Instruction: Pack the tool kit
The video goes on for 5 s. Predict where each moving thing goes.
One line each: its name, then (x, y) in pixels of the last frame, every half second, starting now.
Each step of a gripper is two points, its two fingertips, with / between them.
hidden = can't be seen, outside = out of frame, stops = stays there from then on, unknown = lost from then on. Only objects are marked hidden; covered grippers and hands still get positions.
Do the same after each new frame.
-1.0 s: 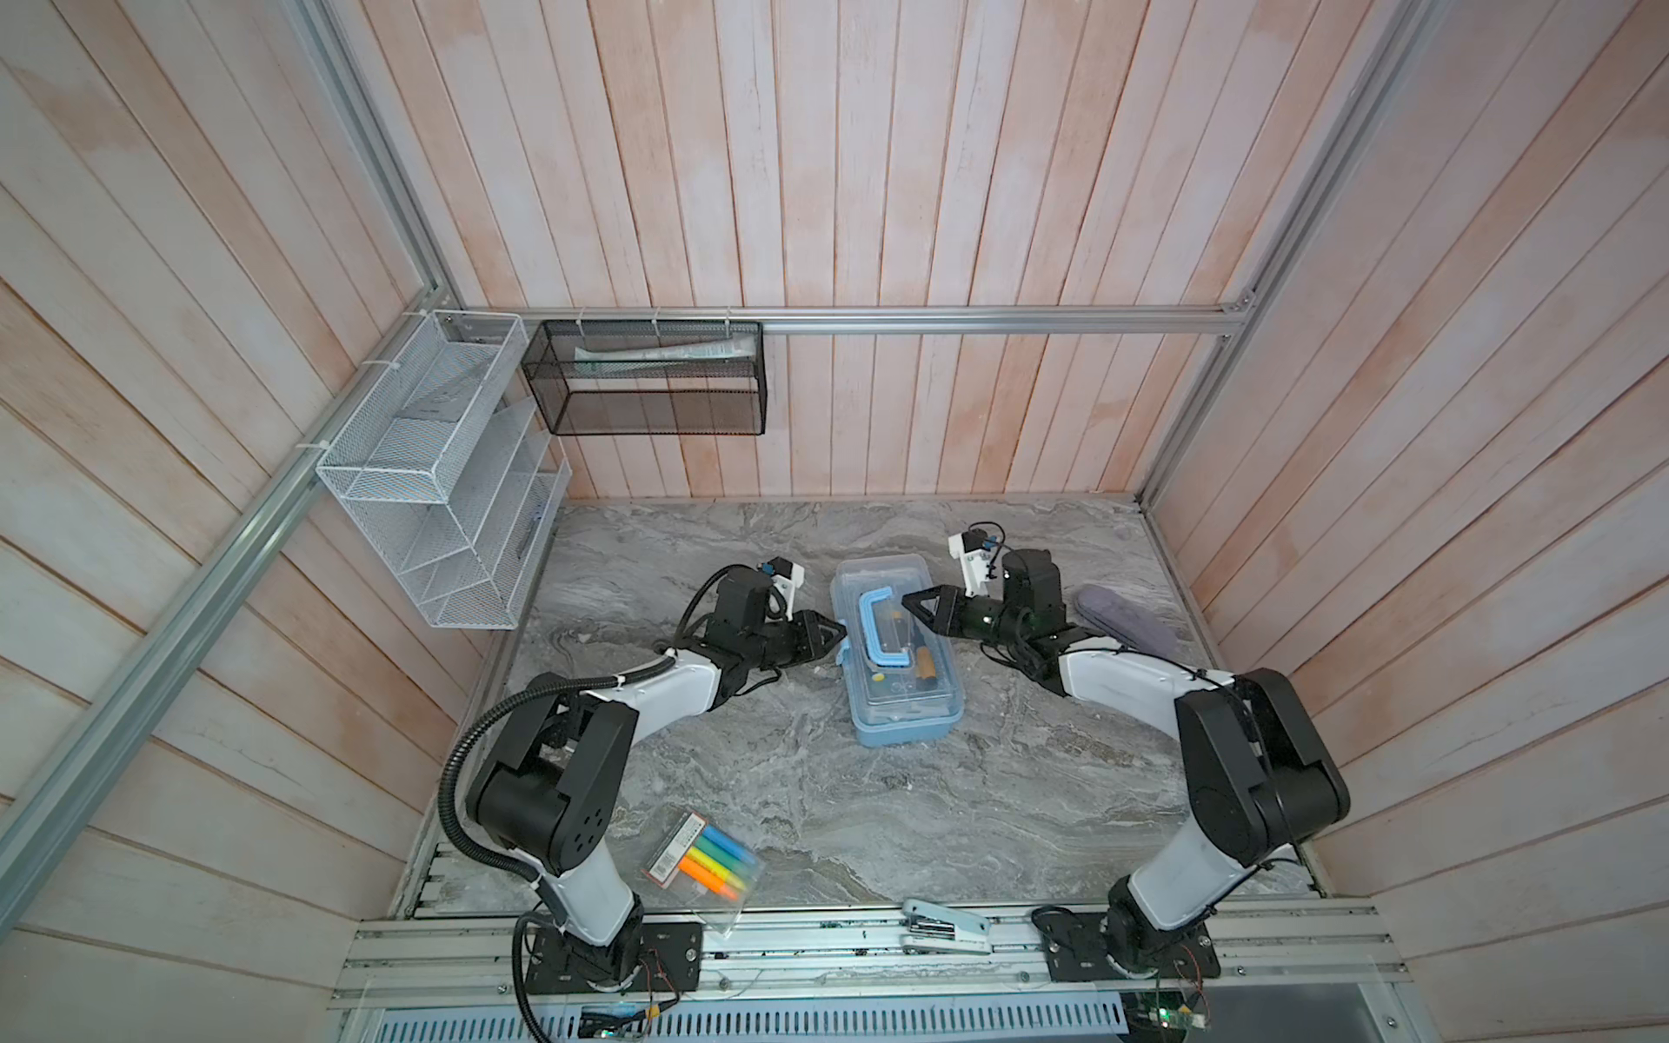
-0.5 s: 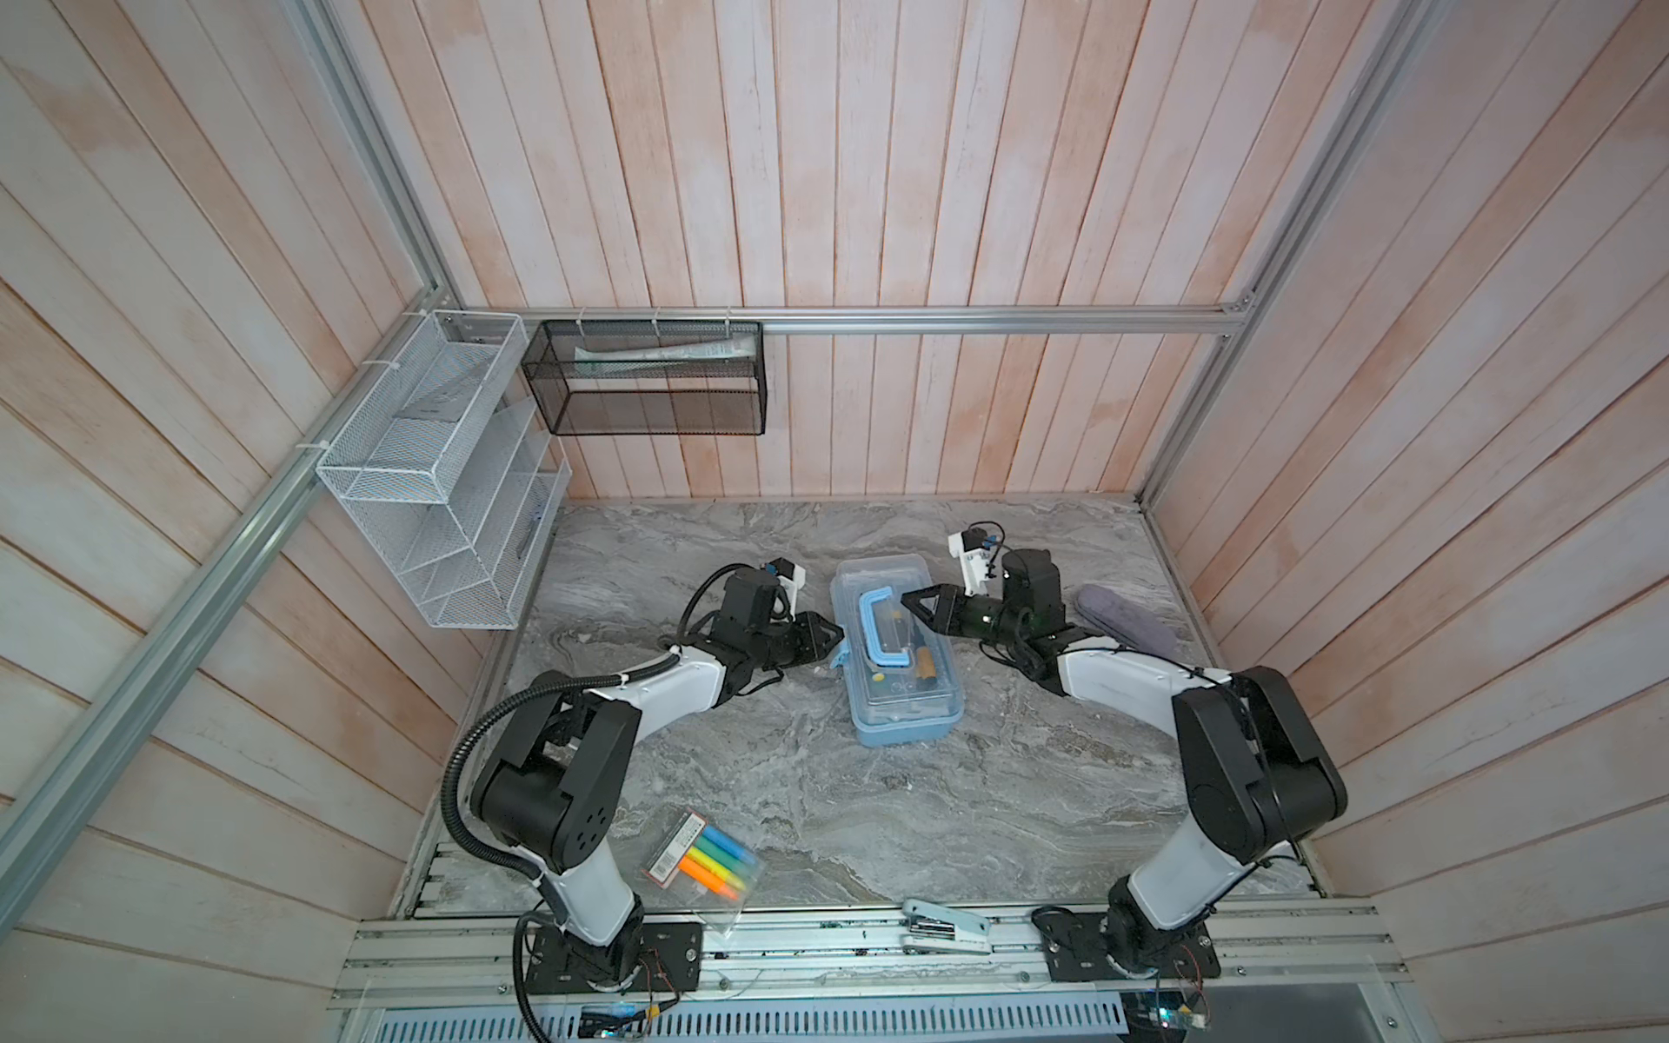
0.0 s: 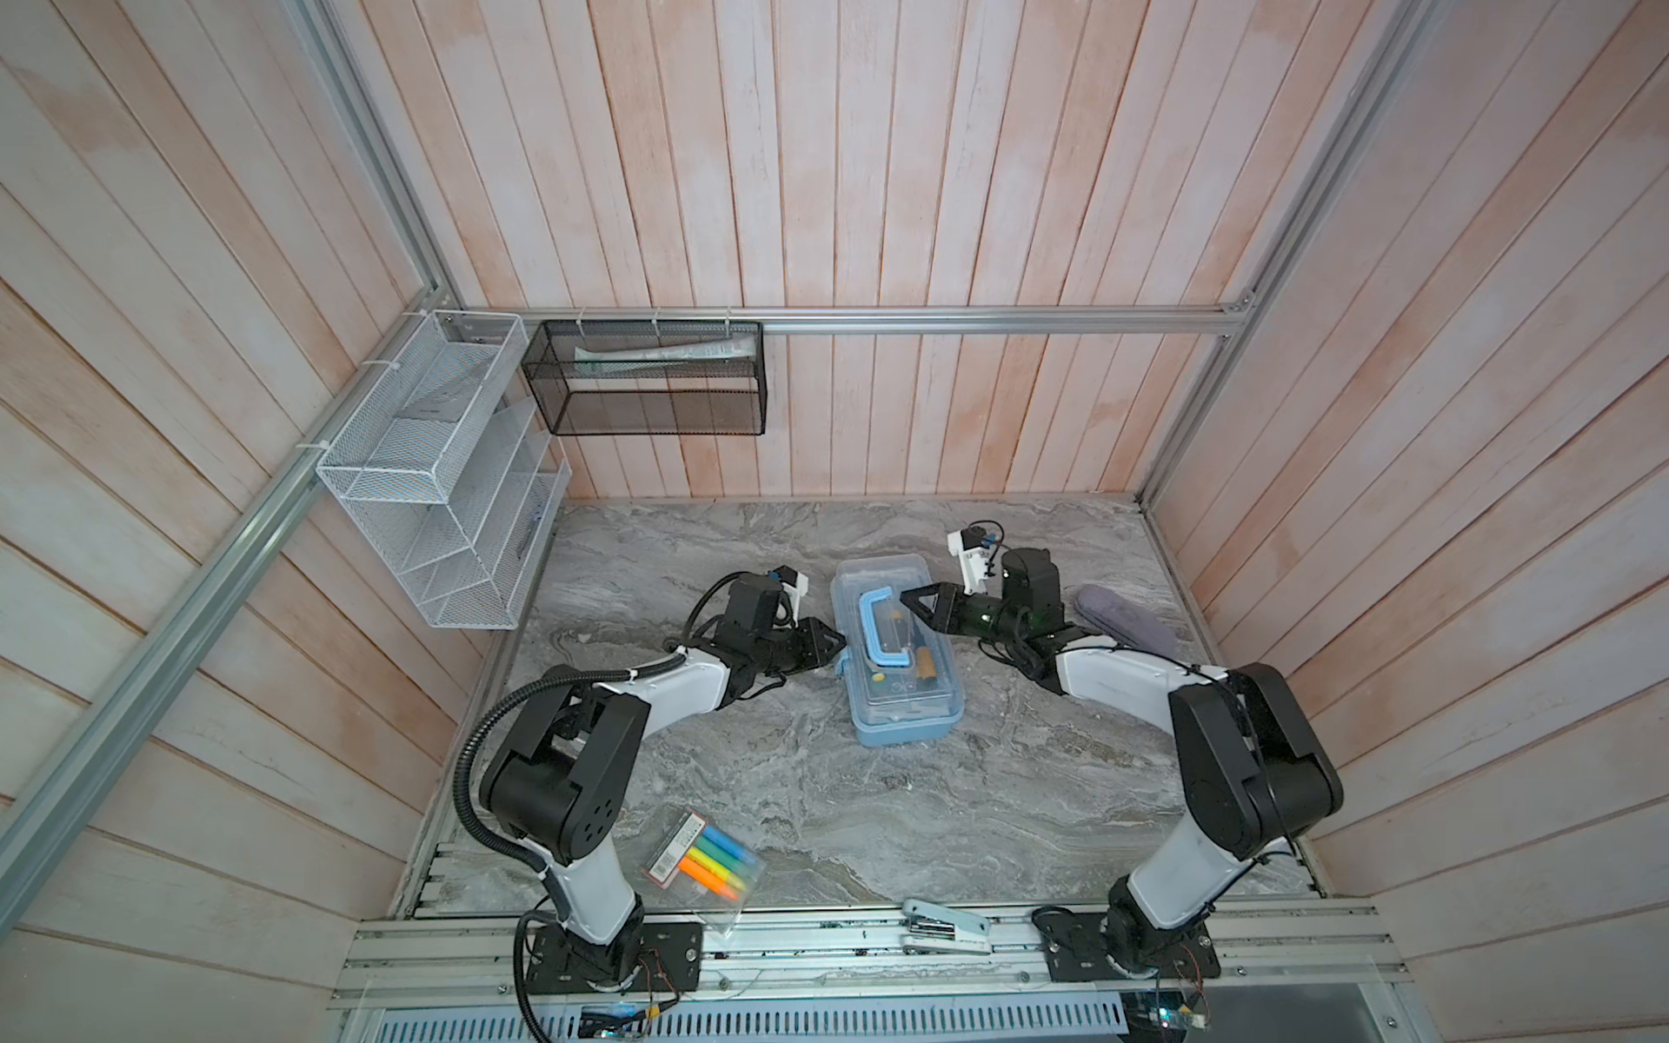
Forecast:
robot's left gripper: (836, 647)/(847, 643) (840, 655)/(853, 651) (845, 658)/(857, 655) (845, 655)/(856, 652) (841, 654)/(851, 650) (835, 649)/(846, 645) (834, 649)/(845, 645) (833, 655)/(843, 649) (825, 666)/(839, 660) (769, 617)/(822, 607) (659, 637)/(729, 635)
robot's right gripper: (901, 598)/(908, 599) (909, 604)/(923, 607) (935, 610)/(959, 615) (927, 625)/(946, 630) (921, 630)/(939, 638) (915, 630)/(933, 640) (914, 632)/(932, 641) (911, 631)/(928, 640) (909, 630)/(928, 638) (903, 612)/(938, 620) (966, 585)/(1021, 591)

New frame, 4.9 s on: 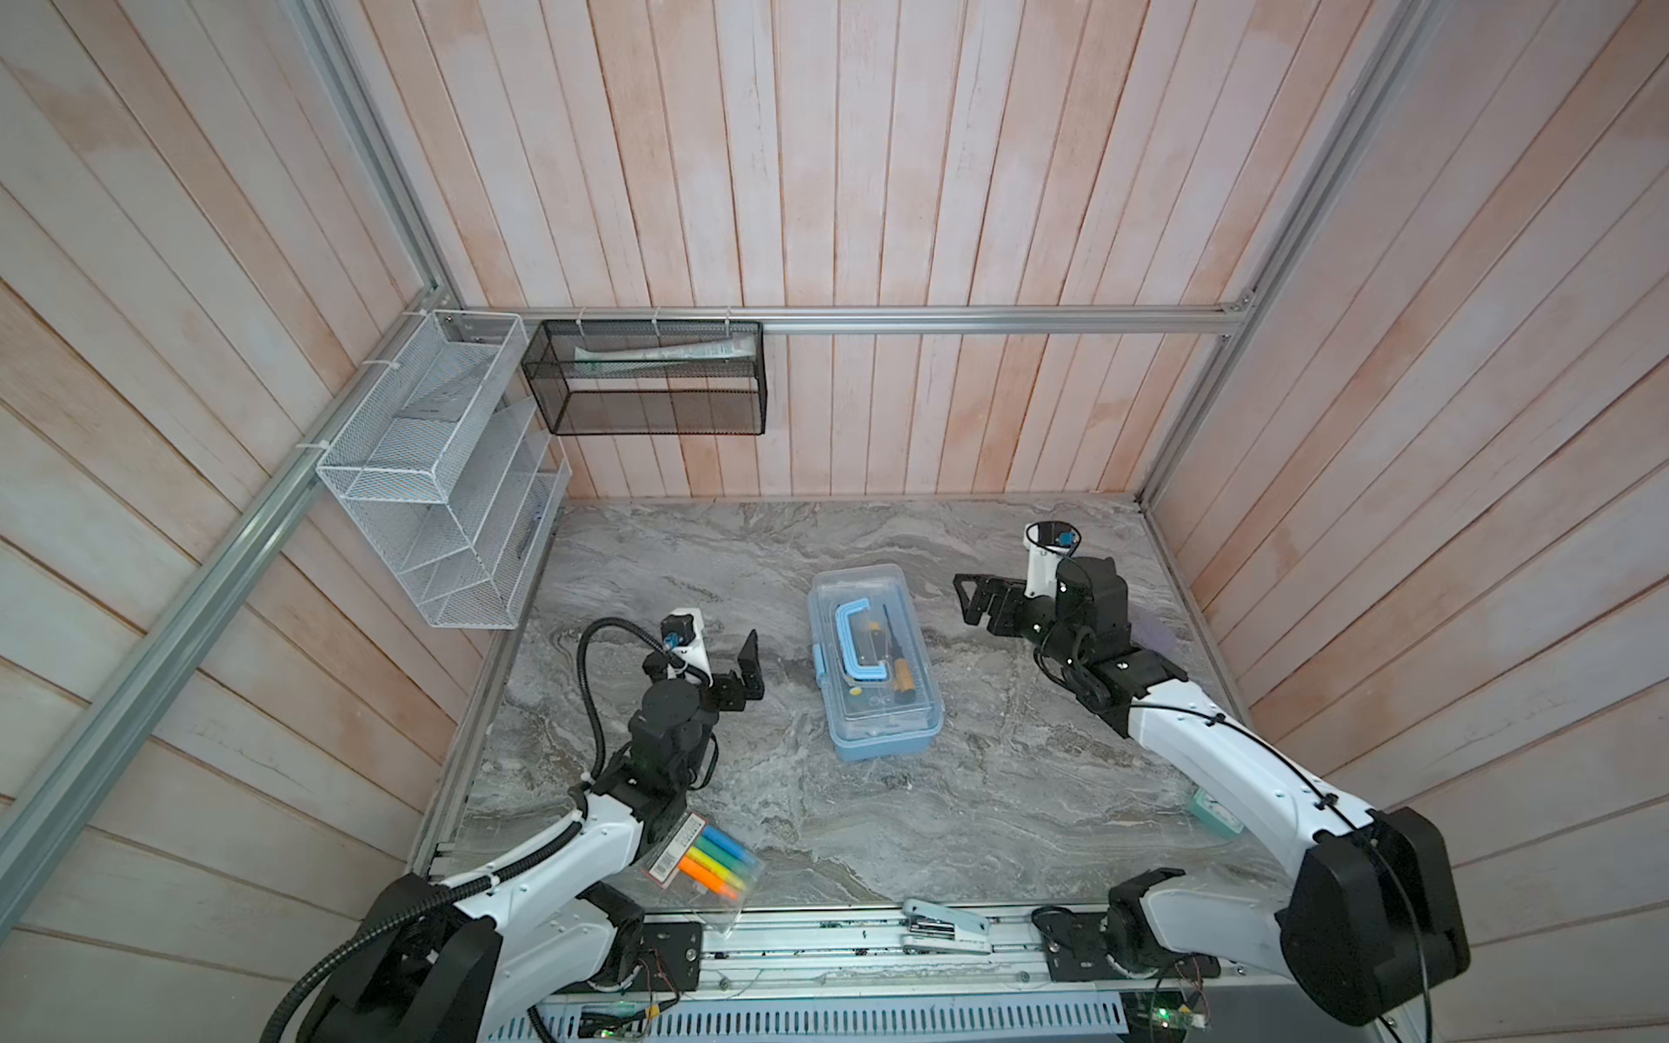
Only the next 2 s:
robot's left gripper: (686, 634)/(752, 634) (589, 666)/(656, 652) (592, 634)/(656, 622) stops
robot's right gripper: (957, 579)/(1010, 585) (989, 620)/(1048, 622) (1052, 609)/(1118, 619) (1069, 627)/(1133, 637) (1064, 631)/(1127, 637)

